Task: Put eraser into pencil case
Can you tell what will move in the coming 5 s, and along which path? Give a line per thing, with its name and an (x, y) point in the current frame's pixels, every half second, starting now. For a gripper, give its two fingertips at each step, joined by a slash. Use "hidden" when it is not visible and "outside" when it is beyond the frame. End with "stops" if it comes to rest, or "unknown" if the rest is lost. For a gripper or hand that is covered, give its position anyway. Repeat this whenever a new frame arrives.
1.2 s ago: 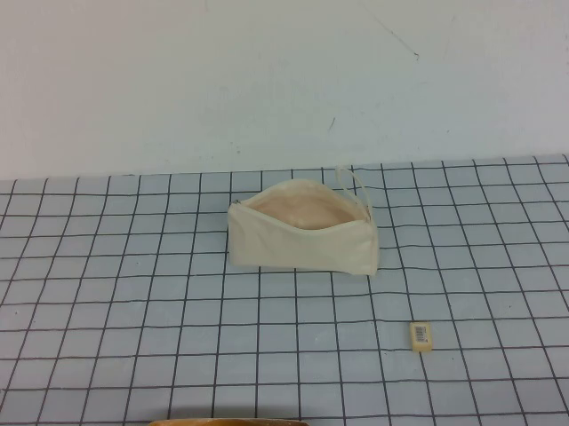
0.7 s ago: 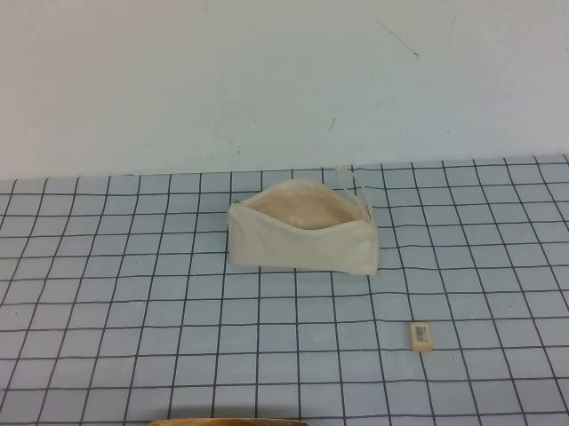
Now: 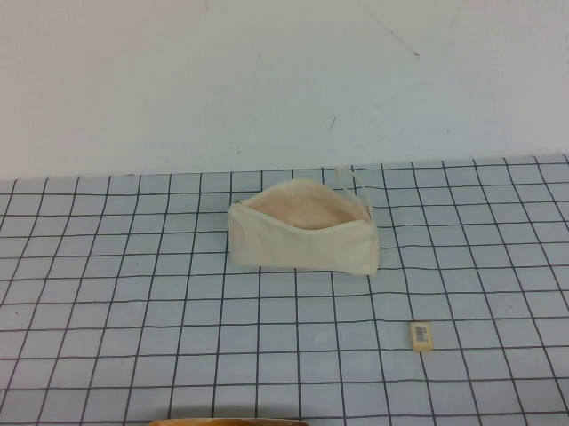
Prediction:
small yellow eraser: (421, 336) (421, 336) (421, 336) (421, 336) (421, 336) (421, 323) (421, 290) (421, 258) (365, 208) (322, 176) hidden
robot's right gripper: outside outside outside (543, 268)/(543, 268) (439, 330)/(440, 319) (426, 352)/(422, 318) (422, 346)/(420, 319) (422, 290)/(426, 266) (367, 196)/(381, 175) (297, 194)/(311, 176) (299, 166)/(310, 153)

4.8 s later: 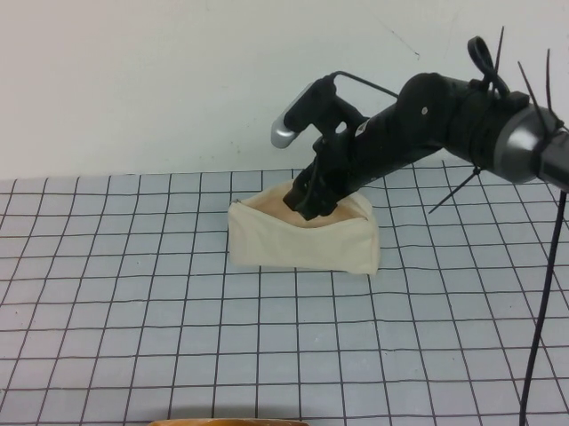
robot's right gripper: (293, 201)/(311, 177) (351, 117)/(351, 116) (484, 190)/(484, 190) outside outside outside outside stops

